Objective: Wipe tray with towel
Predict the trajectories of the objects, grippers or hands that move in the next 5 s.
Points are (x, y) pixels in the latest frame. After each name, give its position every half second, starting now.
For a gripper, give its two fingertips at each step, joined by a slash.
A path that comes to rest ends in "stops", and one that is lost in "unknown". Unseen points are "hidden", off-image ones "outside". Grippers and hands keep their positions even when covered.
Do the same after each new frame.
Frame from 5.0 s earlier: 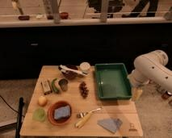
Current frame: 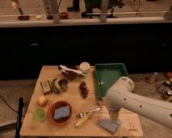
robot's right gripper: (113, 122)/(104, 101) (109, 125)/(100, 104) (107, 126)/(98, 106) (106, 127)/(97, 107) (105, 127)/(97, 108) (106, 128)/(98, 109) (112, 129)/(103, 110) (113, 132)/(105, 111) (113, 133)/(106, 113) (114, 134)/(108, 113) (114, 133)/(109, 116)

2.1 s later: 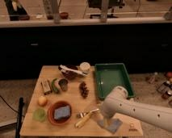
blue-grey folded towel: (111, 125) (111, 125) (111, 125) (111, 125) (110, 125) (110, 125) (110, 124) (110, 121) (110, 118) (109, 116) (109, 113)
robot's right gripper: (106, 127)/(97, 108) (107, 128)/(98, 109) (113, 130)/(104, 110) (113, 132)/(106, 111) (113, 134)/(107, 113) (114, 134)/(107, 113) (113, 132)/(110, 118) (114, 132)/(110, 117) (112, 126)/(111, 122) (113, 124)/(112, 122) (113, 123)/(112, 120)

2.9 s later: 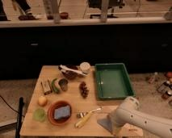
blue-grey folded towel: (110, 125) (110, 122) (110, 119) (109, 116) (109, 113) (109, 110) (108, 107) (108, 105) (108, 102) (108, 99) (107, 96)
robot's right gripper: (114, 133)/(109, 116) (114, 133)/(109, 117) (113, 127)/(111, 122) (113, 125)/(112, 123) (113, 123)/(112, 121) (113, 118)/(112, 115) (113, 115)/(112, 113) (112, 112)/(111, 110) (111, 106)/(110, 104) (111, 103)/(111, 101) (111, 100)/(110, 98)

